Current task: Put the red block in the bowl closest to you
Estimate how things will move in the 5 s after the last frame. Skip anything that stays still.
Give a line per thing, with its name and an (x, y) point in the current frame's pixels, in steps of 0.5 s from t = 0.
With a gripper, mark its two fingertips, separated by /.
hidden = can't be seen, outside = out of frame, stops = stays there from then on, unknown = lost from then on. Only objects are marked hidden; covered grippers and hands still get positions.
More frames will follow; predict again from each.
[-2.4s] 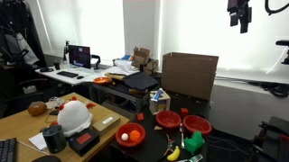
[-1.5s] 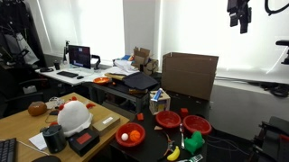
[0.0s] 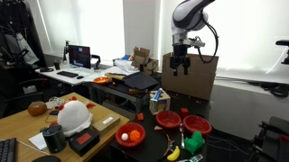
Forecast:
gripper: (185, 75)/(176, 76) (186, 74)/(179, 77) (191, 71)/(183, 74) (192, 74)/(185, 77) (189, 78)/(182, 80) (188, 84)/(179, 85) (189, 92)/(179, 93) (190, 100)/(180, 101) (191, 105)/(180, 104) (191, 108)/(180, 108) (193, 110)/(181, 110)

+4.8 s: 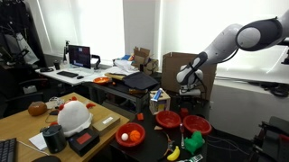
red block: (184, 112) (184, 112) (184, 112) (184, 112) (184, 112) (182, 106) (180, 98) (186, 98) (193, 106) (197, 111) (200, 113)
gripper: (193, 110)/(181, 109) (193, 111)/(181, 111) (192, 112)/(181, 112) (190, 112)/(180, 112) (188, 112)/(182, 112) (185, 106)/(179, 106) (183, 97)/(177, 97) (189, 96)/(183, 97) (196, 105)/(189, 106) (203, 112)/(196, 114) (207, 115)/(201, 117)

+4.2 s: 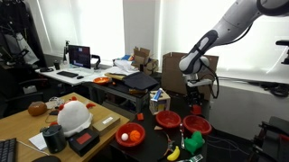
red block: (196, 110) (198, 112) (200, 114) (200, 116) (198, 117) (198, 120) (200, 124) stops
gripper: (199, 109)/(193, 110) (205, 114)/(199, 115) (207, 115)/(200, 117) (202, 114)/(196, 116) (199, 117)/(194, 118) (201, 119)/(195, 121) (203, 120)/(197, 121) (204, 116)/(194, 119) (198, 106)/(188, 109) (187, 95)/(178, 98) (179, 86)/(171, 91)

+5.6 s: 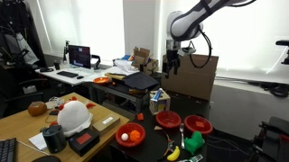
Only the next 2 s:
gripper: (175, 74)/(167, 78) (173, 69)/(165, 73) (175, 64)/(167, 67) (178, 60)/(170, 63) (181, 62)/(173, 65)

